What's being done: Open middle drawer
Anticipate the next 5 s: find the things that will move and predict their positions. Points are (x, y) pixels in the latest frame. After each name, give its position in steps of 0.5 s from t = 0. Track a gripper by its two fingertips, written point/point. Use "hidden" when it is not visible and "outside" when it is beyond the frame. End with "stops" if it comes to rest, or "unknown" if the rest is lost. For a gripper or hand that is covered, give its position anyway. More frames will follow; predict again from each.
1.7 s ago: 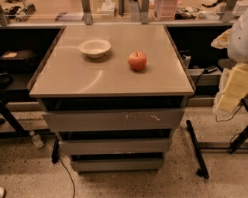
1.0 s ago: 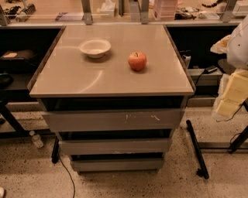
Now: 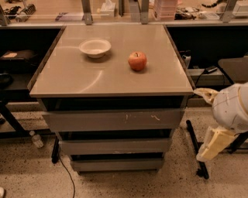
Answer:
robot gripper: (194, 91)/(199, 159) (186, 102)/(191, 166) (181, 118)/(184, 175) (177, 132)/(177, 182) (170, 140)/(172, 184) (166, 137)/(167, 179) (163, 135)/(164, 178) (154, 133)/(157, 175) (149, 131)/(152, 172) (146, 130)/(150, 170) (146, 130)/(149, 169)

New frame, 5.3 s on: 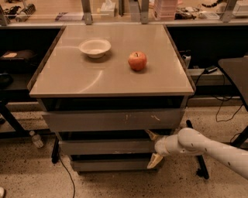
grey middle drawer: (115, 144) (115, 144) (115, 144) (115, 145) (115, 148) (115, 149) (115, 149) (115, 148) (115, 149) stops
robot gripper: (145, 130)/(148, 168) (145, 130)/(148, 166) (145, 131)/(146, 162) (144, 136)/(144, 153) (144, 142)/(144, 154) (144, 145)/(145, 157) (144, 145)/(145, 156) (146, 143)/(146, 160) (148, 145)/(148, 160) (149, 148)/(149, 158) (150, 149)/(150, 158)

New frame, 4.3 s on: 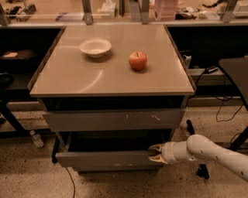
grey middle drawer: (115, 150) (115, 150) (115, 151) (115, 151) (115, 151) (116, 151) (116, 152) (115, 154) stops
robot gripper: (149, 148)/(149, 158) (149, 149)/(149, 158) (150, 150)/(150, 158) (150, 150)/(150, 161) (150, 149)/(151, 170) (152, 145)/(152, 176) (152, 148)/(152, 172) (152, 155)/(152, 167) (152, 159)/(153, 169) stops

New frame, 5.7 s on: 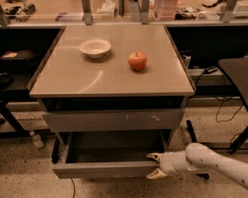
grey middle drawer: (115, 156) (115, 156) (115, 157) (115, 162) (115, 162) (115, 162) (115, 162) (115, 163) (115, 164) stops
robot gripper: (146, 156)/(147, 177) (145, 152)/(148, 187) (144, 159)/(146, 181) (152, 169)/(152, 183) (153, 171)/(153, 185) (153, 171)/(153, 185) (153, 171)/(153, 185) (153, 172)/(154, 188) (154, 174)/(155, 189) (156, 176)/(156, 190) (156, 177)/(156, 191)

